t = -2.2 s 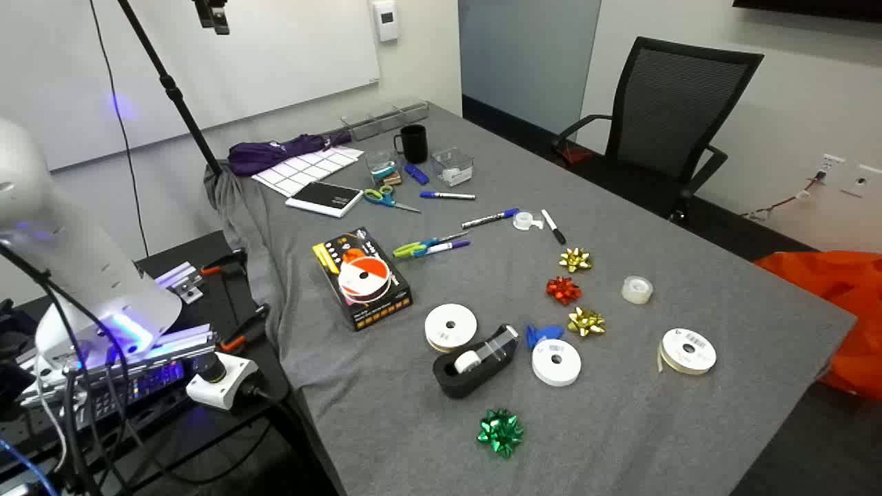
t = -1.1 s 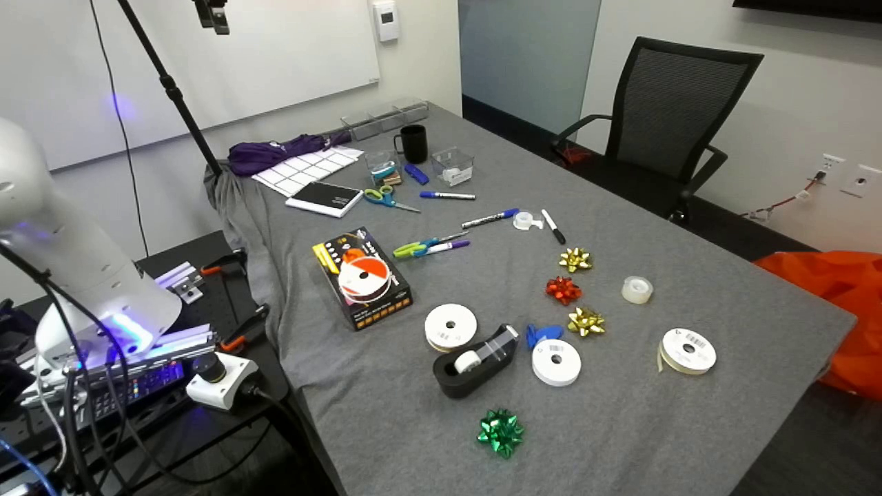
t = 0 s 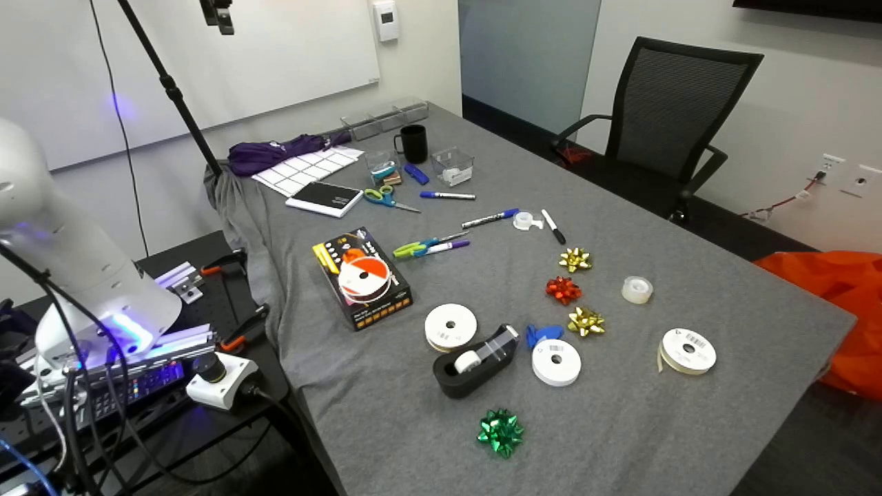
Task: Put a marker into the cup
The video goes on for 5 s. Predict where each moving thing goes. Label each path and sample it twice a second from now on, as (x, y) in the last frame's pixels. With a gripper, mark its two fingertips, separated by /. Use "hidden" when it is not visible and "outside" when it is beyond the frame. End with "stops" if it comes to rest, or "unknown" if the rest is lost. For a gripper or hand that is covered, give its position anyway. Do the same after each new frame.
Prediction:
gripper: (230, 31)/(216, 23) (300, 35)/(286, 17) (369, 36)/(360, 13) (373, 33)/(364, 10) (399, 69)/(394, 55) (420, 119)/(417, 106) (440, 150)/(437, 137) (452, 170)/(445, 157) (451, 169)/(444, 157) (443, 187)/(438, 173) (435, 198)/(432, 182)

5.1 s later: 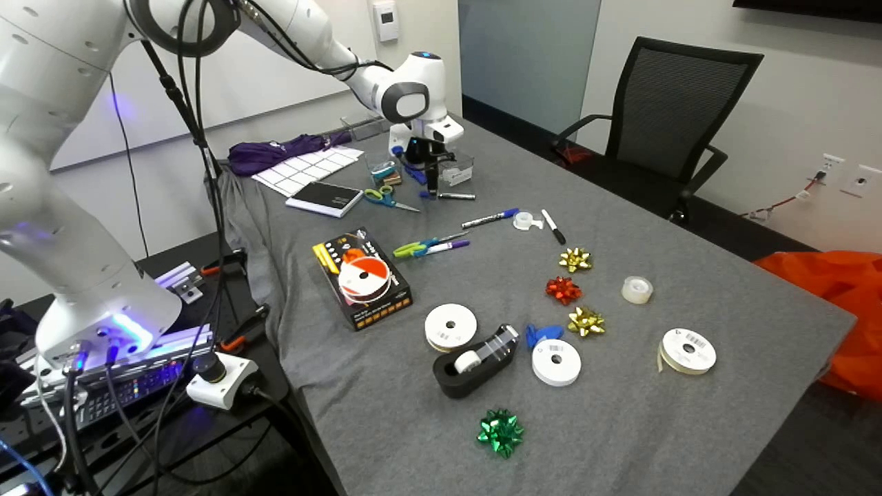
gray marker with blue cap: (448, 196) (448, 196) (448, 196) (447, 196) (447, 195) (448, 194) (449, 195) (449, 196) (452, 190) (446, 184) (434, 180)
gripper: (434, 199)/(432, 183) (433, 200)/(432, 184) (432, 201)/(432, 186) (433, 200)/(433, 193) (435, 193)/(436, 192) (436, 193)/(436, 192) (436, 200)/(437, 196) (437, 200)/(437, 196) (439, 195)/(439, 192) (439, 190)/(438, 186) (420, 185)/(419, 182)

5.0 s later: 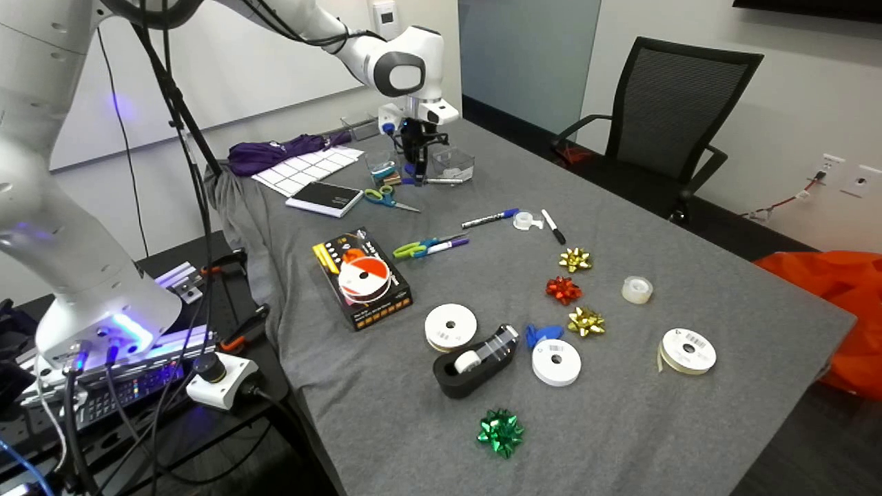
gray marker with blue cap: (434, 180) (429, 176) (419, 169) (383, 146) (375, 126) (378, 103) (386, 98) (396, 109) (406, 124) (409, 130) (409, 130)
gripper: (420, 185)/(419, 182) (413, 177)/(412, 174) (406, 175)/(406, 172) (370, 147)/(371, 144) (363, 122)/(366, 119) (365, 97)/(369, 94) (376, 92)/(380, 90) (386, 98)/(390, 96) (394, 109)/(402, 105) (389, 107)/(407, 98) (389, 106)/(408, 94)

